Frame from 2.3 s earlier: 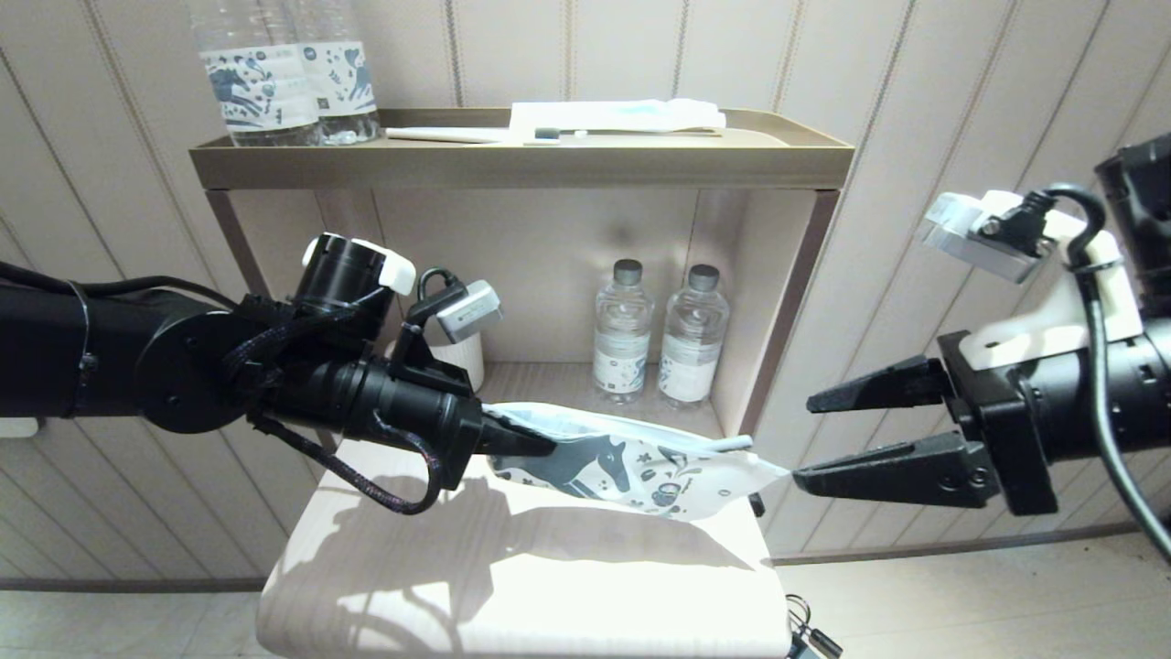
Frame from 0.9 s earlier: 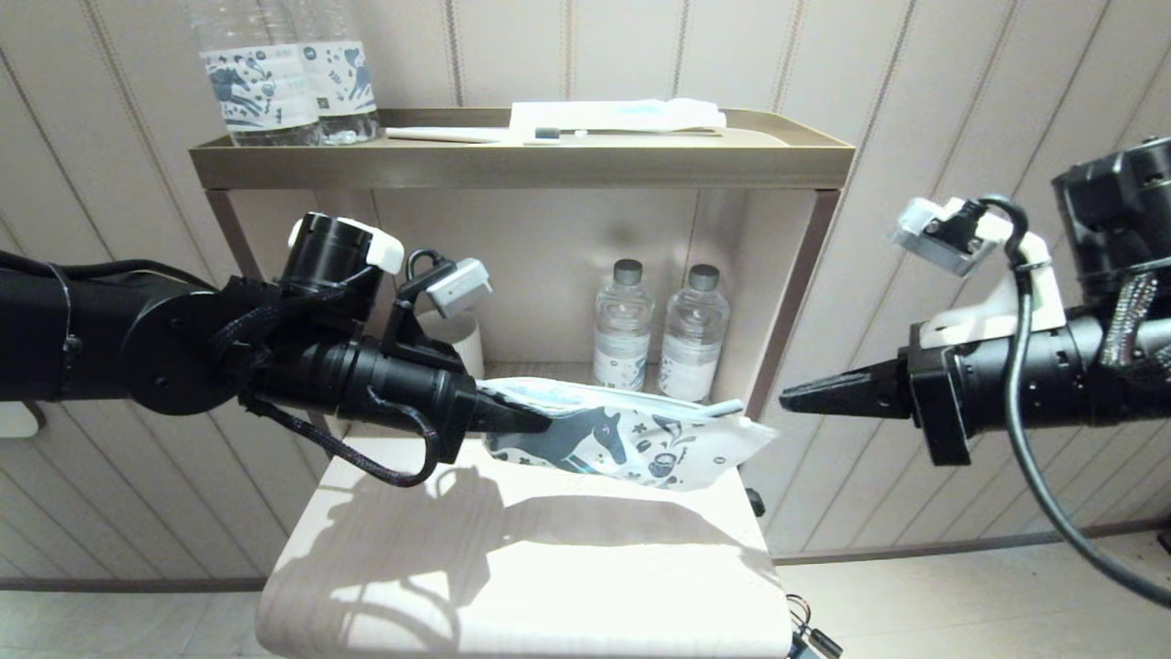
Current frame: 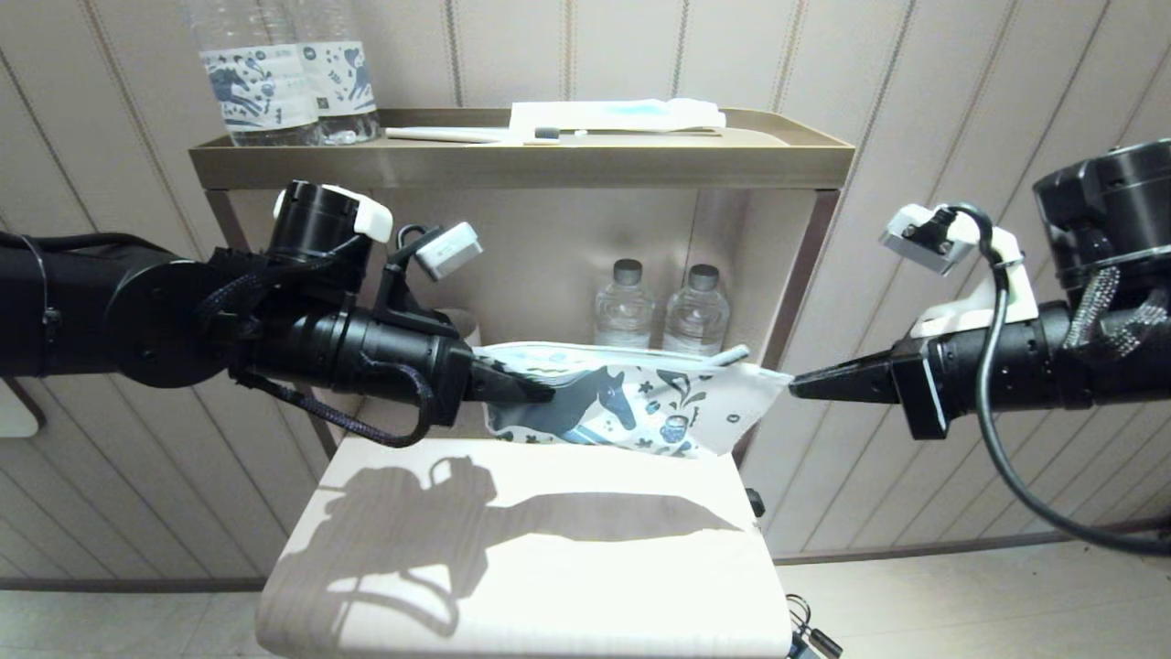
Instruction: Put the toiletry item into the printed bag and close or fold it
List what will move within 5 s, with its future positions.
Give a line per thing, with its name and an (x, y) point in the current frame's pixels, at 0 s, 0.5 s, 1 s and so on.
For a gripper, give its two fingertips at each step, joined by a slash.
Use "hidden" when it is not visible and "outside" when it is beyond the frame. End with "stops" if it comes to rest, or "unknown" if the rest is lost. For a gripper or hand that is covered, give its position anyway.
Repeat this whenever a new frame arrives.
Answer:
blue and white printed bag: (628, 399) (634, 401) (640, 403) (650, 425) (659, 438) stops
pale blue toothbrush: (640, 392) (649, 390) (657, 388) (667, 413) (675, 427) stops
robot's left gripper: (546, 390)/(547, 391) (546, 383)/(547, 384) (549, 395)/(550, 395) (559, 413)/(560, 414) (570, 427)/(571, 428) stops
robot's right gripper: (795, 383)/(799, 379) (795, 399)/(813, 371) (767, 440)/(772, 393) (743, 496)/(741, 425) (736, 507)/(734, 427) (737, 508)/(735, 428) (737, 491)/(735, 440) (737, 500)/(736, 433) (741, 503)/(739, 426) (739, 476)/(739, 447) (739, 463)/(739, 460)

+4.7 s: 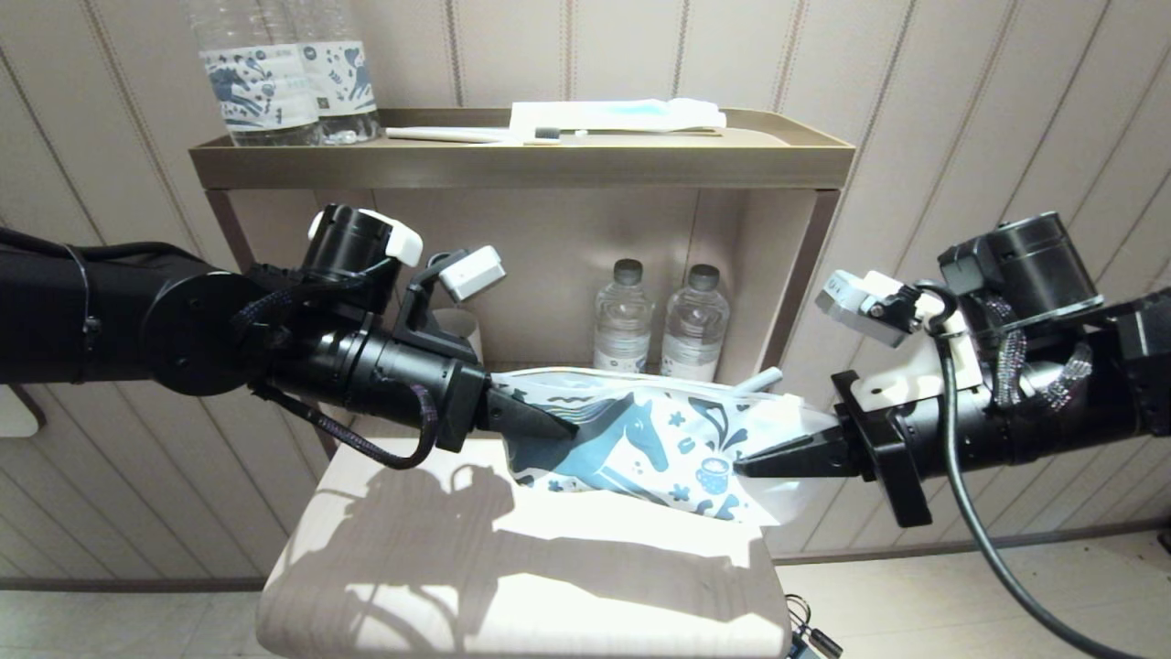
blue and white printed bag: (662, 443) (662, 443) (648, 432) (666, 445) (666, 450) (648, 477) (633, 503) stops
pale blue toothbrush: (671, 425) (671, 425) (663, 419) (669, 432) (663, 437) (645, 461) (627, 484) (626, 482) (624, 483) (622, 486) hidden
robot's left gripper: (570, 427)/(571, 427) (566, 423)/(567, 423) (525, 384)/(525, 384) (519, 390)/(530, 402) (512, 375)/(533, 398) (504, 357)/(529, 382) (532, 345)/(580, 353) (629, 342)/(631, 342) (679, 370)/(682, 369) (716, 405)/(718, 405) (723, 424)/(725, 424)
robot's right gripper: (739, 463)/(739, 460) (741, 462)/(741, 459) (743, 461)/(742, 458) (744, 465)/(744, 462) (741, 466)/(741, 463) (723, 491)/(723, 488) (713, 508)/(713, 505) stops

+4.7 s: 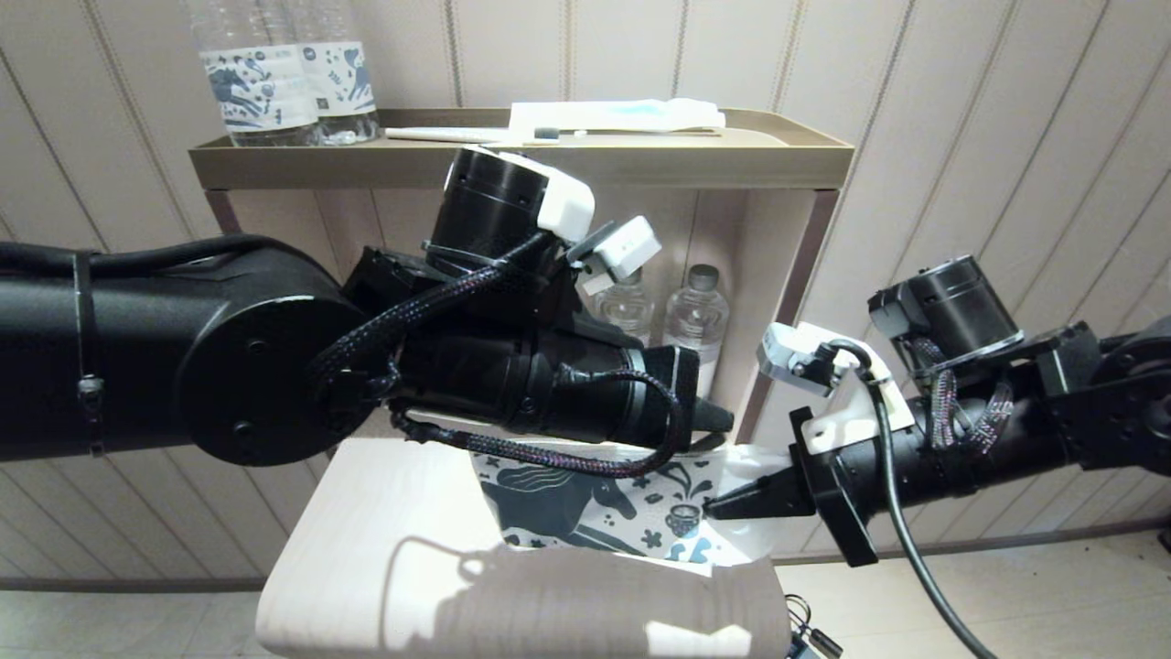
blue and white printed bag: (628, 500) (628, 501) (629, 499) (629, 499) (626, 503) (612, 515) (593, 546) (593, 547) (603, 539) (605, 525) (596, 519)
robot's left gripper: (721, 415)/(724, 415) (723, 429)/(725, 429) (721, 432)/(724, 432) (705, 417)/(707, 418) (688, 448)/(736, 471) (683, 409)/(769, 446) (666, 483)/(730, 600) (674, 412)/(740, 529) (645, 374)/(708, 458) (646, 355)/(710, 426) (653, 365)/(718, 429)
robot's right gripper: (706, 508)/(707, 505) (707, 509)/(707, 505) (706, 507)/(706, 504) (705, 507)/(705, 504) (698, 517)/(698, 513) (692, 527)/(692, 524) (686, 534)/(685, 531) (677, 544)/(677, 541) (694, 535)/(694, 532) (704, 513)/(703, 510) (684, 512)/(683, 509)

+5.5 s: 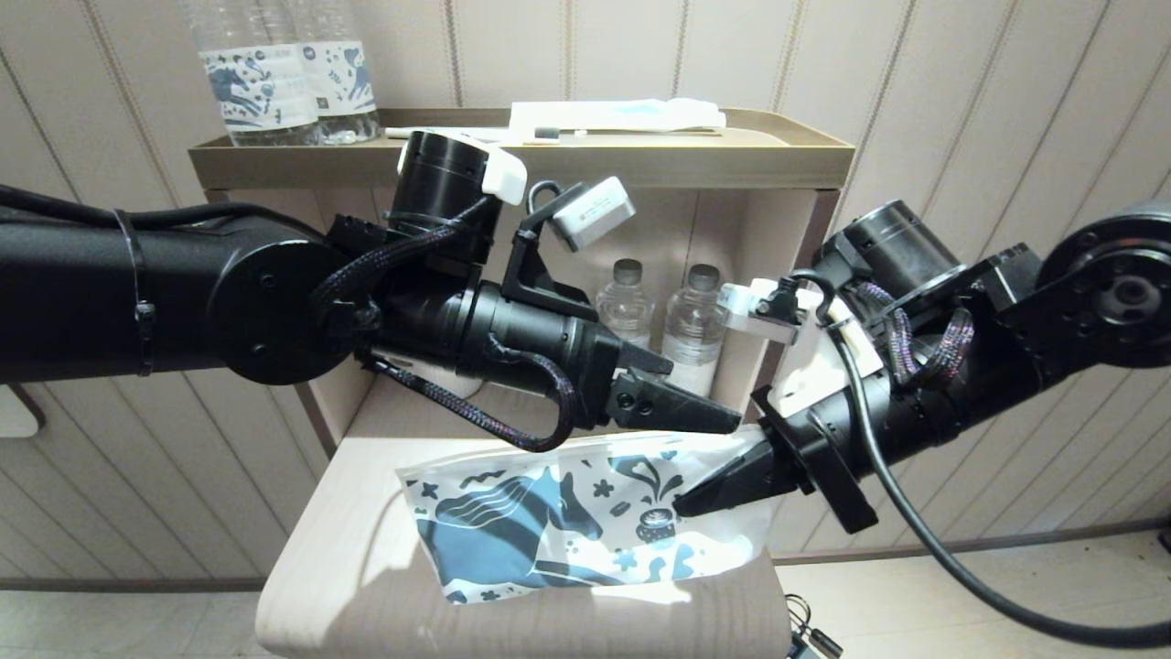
blue and white printed bag: (587, 516) (586, 511) (592, 501) (584, 484) (574, 469) (574, 470) (573, 469) (572, 467) (571, 467) (577, 475) (595, 486)
robot's left gripper: (667, 364)/(738, 416) (666, 372)/(736, 427) (685, 388)/(711, 409) (700, 389)/(701, 390) (703, 376)/(704, 377) (694, 378)/(713, 388) (680, 369)/(733, 398) (674, 373)/(740, 411) (686, 382)/(721, 403) (699, 398)/(701, 400) (698, 403)/(701, 405)
robot's right gripper: (676, 508)/(676, 505) (674, 503)/(674, 500) (673, 502)/(673, 499) (664, 489)/(663, 487) (658, 471)/(658, 468) (656, 470)/(656, 468) (656, 469)/(656, 467) (655, 468)/(655, 466) (653, 462)/(653, 460) (653, 461)/(654, 458) (678, 454)/(678, 452)

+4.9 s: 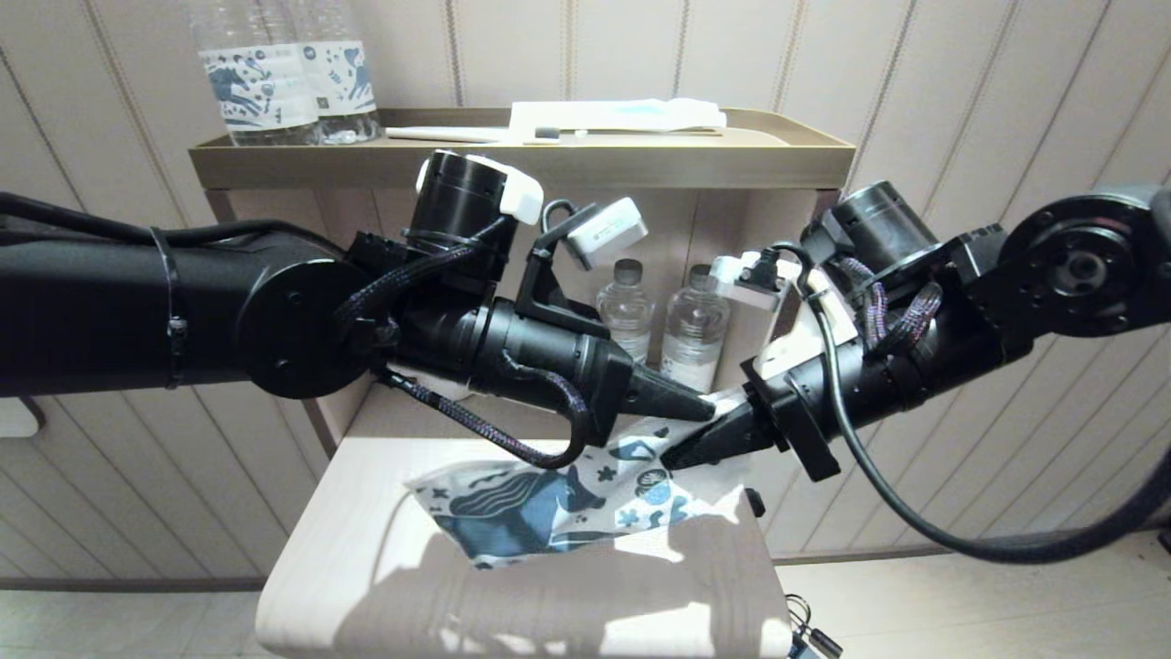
blue and white printed bag: (585, 485) (621, 485) (653, 476) (693, 465) (736, 455) (777, 446) (823, 432) (854, 423) (863, 425) (848, 431) (816, 439)
robot's left gripper: (698, 402)/(701, 404) (698, 406)/(700, 408) (695, 409)/(697, 411) (697, 412)/(699, 414) (697, 412)/(700, 413) (697, 413)/(699, 415) (697, 414)/(699, 416) (696, 418)/(699, 420) (696, 417)/(699, 419) (688, 411)/(703, 423) (646, 368)/(689, 400)
robot's right gripper: (669, 456)/(669, 454) (695, 450)/(695, 448) (727, 437)/(727, 435) (764, 434)/(764, 432) (814, 431)/(814, 429) (863, 416)/(862, 415) (907, 404)/(907, 403) (946, 388)/(945, 387) (946, 394)/(945, 393) (922, 408)/(922, 407) (906, 416)/(905, 415)

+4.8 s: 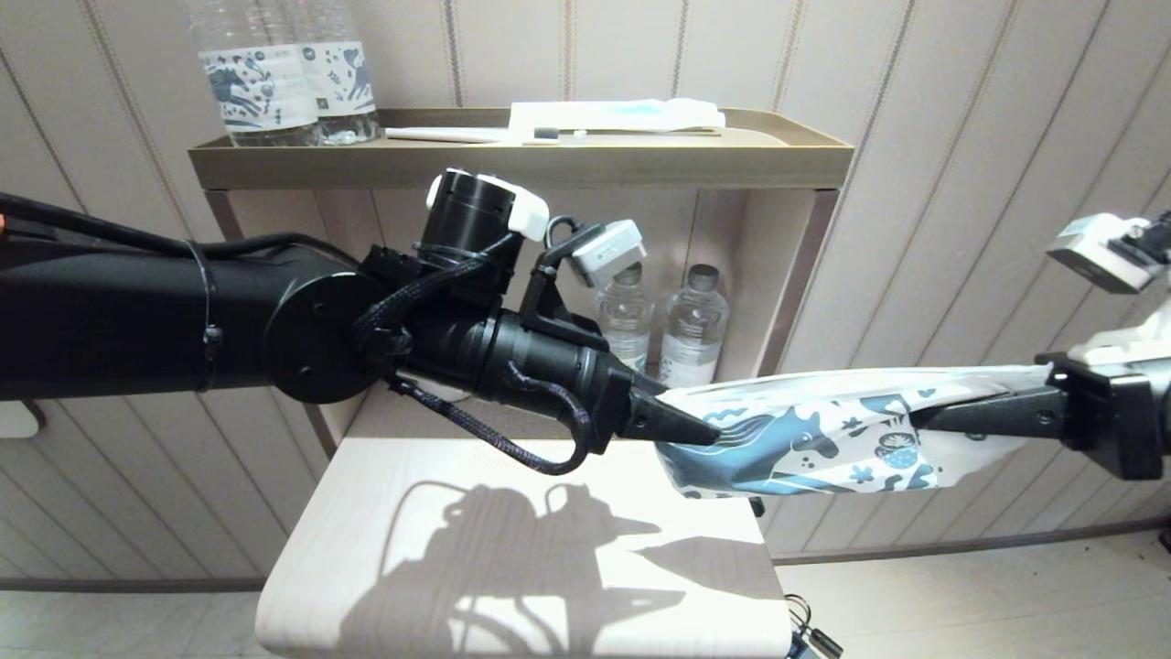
blue and white printed bag: (838, 432) (783, 451) (725, 483) (730, 534) stops
robot's left gripper: (676, 395)/(713, 425) (564, 350)/(610, 374) (477, 379)/(534, 407) (396, 400)/(458, 434) (336, 421)/(375, 441) (70, 565)/(72, 567) outside outside outside outside outside
robot's right gripper: (915, 413)/(914, 411) (873, 414)/(873, 413) (797, 417)/(798, 411) (743, 411)/(761, 395) (800, 413)/(825, 381) (1071, 539)/(1079, 453) outside outside outside outside outside

